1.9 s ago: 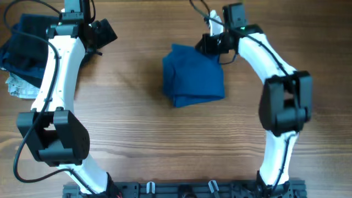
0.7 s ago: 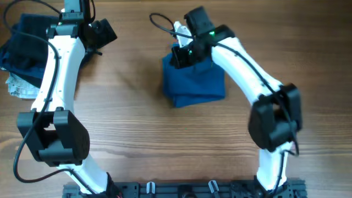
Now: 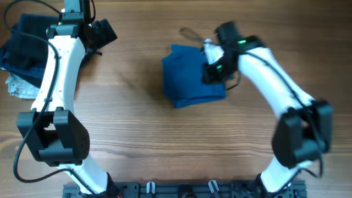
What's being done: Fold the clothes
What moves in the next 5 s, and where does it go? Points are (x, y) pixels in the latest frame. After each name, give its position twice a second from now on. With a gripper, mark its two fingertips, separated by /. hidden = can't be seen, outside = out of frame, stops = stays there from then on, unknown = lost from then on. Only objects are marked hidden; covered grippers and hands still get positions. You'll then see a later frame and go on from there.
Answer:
folded blue garment: (194, 75) (194, 75) (194, 75) (194, 75) (194, 75) (194, 75) (195, 76) (198, 77) (188, 72) (177, 67) (176, 67)
robot's left gripper: (85, 49)/(109, 36) (85, 49)/(109, 36) (85, 49)/(109, 36) (85, 49)/(109, 36) (85, 49)/(109, 36) (116, 42)/(138, 32) (166, 76)/(189, 76) (169, 79)/(189, 73) (181, 79)/(182, 79) (135, 65)/(159, 61) (150, 87)/(171, 81)
robot's right gripper: (203, 81)/(203, 81) (217, 95)/(217, 95) (215, 59)/(215, 59) (192, 41)/(192, 41) (173, 52)/(174, 52) (264, 45)/(285, 57) stops

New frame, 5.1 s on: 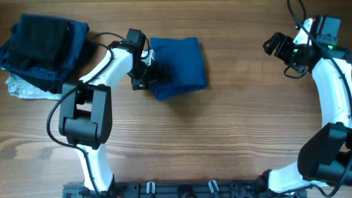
folded blue garment: (176, 67) (176, 67) (177, 67) (175, 65) (174, 62) (167, 55) (135, 29) (103, 2) (29, 11) (39, 28) (38, 34)
robot's left gripper: (150, 87)/(171, 81) (142, 83)/(165, 79) (152, 84)/(165, 83) (155, 73)/(156, 73) (145, 72)/(166, 68) (158, 72)/(159, 71) (149, 39)/(150, 39) outside outside (26, 28)/(27, 26) (22, 44)/(41, 22)

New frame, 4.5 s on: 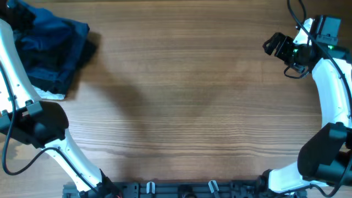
folded blue garment: (39, 28) (38, 34) (37, 40) (35, 44) stops
robot's left gripper: (26, 28)/(27, 26) (22, 44)/(41, 22) (23, 37)/(23, 37) (41, 49)/(41, 49) (86, 10)/outside (86, 10)/outside (86, 11)/outside (86, 11)/outside (86, 11)/outside (53, 32)/(83, 12) (93, 95)/(115, 89)
robot's right gripper: (265, 45)/(286, 58) (265, 45)/(286, 58) (265, 45)/(286, 57) (265, 45)/(286, 57) (265, 45)/(286, 57) (279, 30)/(315, 32) (264, 94)/(287, 93) (243, 104)/(271, 101) stops

